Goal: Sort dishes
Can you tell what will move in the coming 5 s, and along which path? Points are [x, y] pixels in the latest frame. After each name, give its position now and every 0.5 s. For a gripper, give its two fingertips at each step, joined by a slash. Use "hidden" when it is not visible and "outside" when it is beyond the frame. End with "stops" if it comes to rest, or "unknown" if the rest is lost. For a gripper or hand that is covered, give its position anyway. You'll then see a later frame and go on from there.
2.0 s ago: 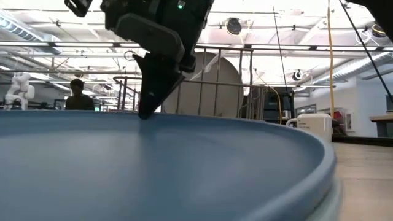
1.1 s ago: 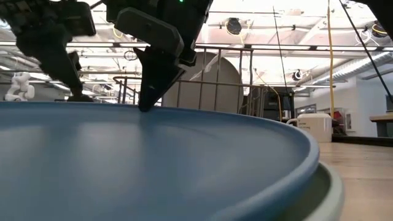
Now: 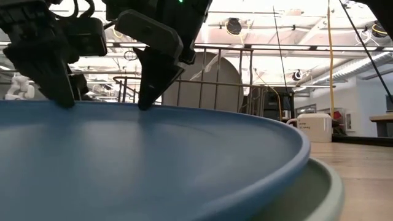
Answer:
blue plate: [123, 163] [112, 158] [98, 150] [85, 139] [80, 124] [80, 131] [87, 147] [94, 143] [92, 106] [105, 49] [119, 7]
pale green plate: [152, 192] [152, 192] [132, 189] [109, 185] [99, 182] [98, 182] [99, 182] [106, 183] [111, 183] stops
robot's left gripper: [82, 118]/[71, 106] [89, 111]/[78, 97] [82, 110]/[81, 109] [83, 112]/[83, 112] [88, 105]/[88, 105] [96, 97]/[96, 97] [101, 97]/[100, 96] [123, 55]/[118, 45] [120, 3]/outside outside outside
robot's right gripper: [144, 105]/[144, 105] [141, 103]/[141, 103] [139, 101]/[139, 101] [134, 98]/[135, 98] [117, 93]/[129, 95] [121, 98]/[126, 100] [125, 97]/[126, 97] [123, 93]/[123, 93] [134, 33]/[134, 33] outside outside

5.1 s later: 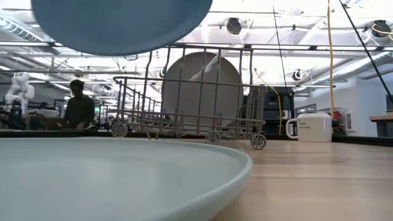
blue plate: [121, 0] [158, 0] [169, 0] [188, 18] [203, 50] [208, 63] [206, 75] [203, 78] [204, 79] [205, 84] [203, 91]
robot's right gripper: outside outside outside outside [195, 7]/[195, 7] [193, 23]/[193, 23] [191, 38]/[191, 38] [189, 39]/[189, 39] [188, 39]/[188, 39] [190, 46]/[190, 46] [186, 56]/[186, 56]

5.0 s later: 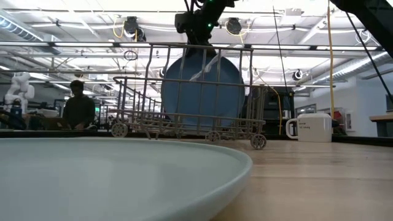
pale green plate: [111, 183] [111, 183] [111, 183] [111, 183] [111, 183] [111, 183] [111, 183] [111, 183] [111, 183] [109, 183] [101, 182]
robot's right gripper: [186, 56]/[186, 56] [185, 54]/[182, 46] [180, 21]/[179, 12] [187, 3]/outside [190, 6]/outside [190, 12]/[190, 8] outside [189, 3]/[185, 25] [204, 94]/[210, 109] [192, 127]/[201, 139] [177, 140]/[189, 155]

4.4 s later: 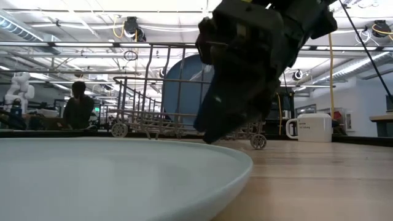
pale green plate: [111, 183] [102, 182] [94, 181] [96, 169] [100, 113] [125, 73] [163, 63] [202, 52] [208, 81] [204, 90] [204, 94]
robot's right gripper: [194, 126]/[203, 138] [182, 140]/[193, 153] [152, 156]/[165, 168] [157, 160]/[157, 161] [161, 58]/[161, 58] outside outside [222, 14]/[222, 14] [217, 41]/[217, 41] [217, 52]/[217, 52] [218, 54]/[219, 52]

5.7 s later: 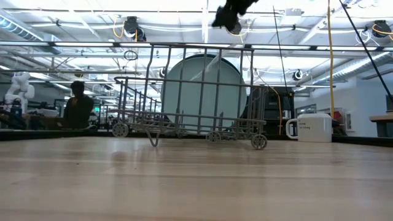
orange plate: hidden hidden hidden hidden hidden hidden hidden hidden [374, 143] [370, 144] [365, 145]
purple plate: hidden hidden hidden hidden hidden hidden hidden hidden [376, 131] [372, 131] [368, 131]
robot's right gripper: [212, 26]/[216, 19] outside [323, 8]/[314, 17] outside outside outside outside outside [312, 149]/[306, 150] [336, 103]/[326, 105] [356, 124]/[348, 120]

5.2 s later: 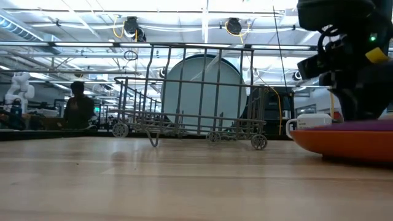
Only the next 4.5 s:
orange plate: [364, 145] [376, 144] [381, 145] [376, 133] [363, 119] [358, 134] [359, 146] stops
purple plate: [366, 131] [377, 124] [381, 125] [374, 111] [360, 96] [357, 115] [359, 130] stops
beige plate: hidden hidden hidden hidden hidden [343, 122] [329, 116] [326, 117] hidden hidden
robot's right gripper: [363, 135]/[354, 131] [351, 142]/[342, 139] [343, 137]/[333, 135] [342, 142]/[333, 140] [335, 151]/[335, 151] [318, 132]/[318, 132] [293, 99]/[293, 99] [279, 70]/[279, 70] [312, 104]/[307, 104] [326, 131]/[316, 131]

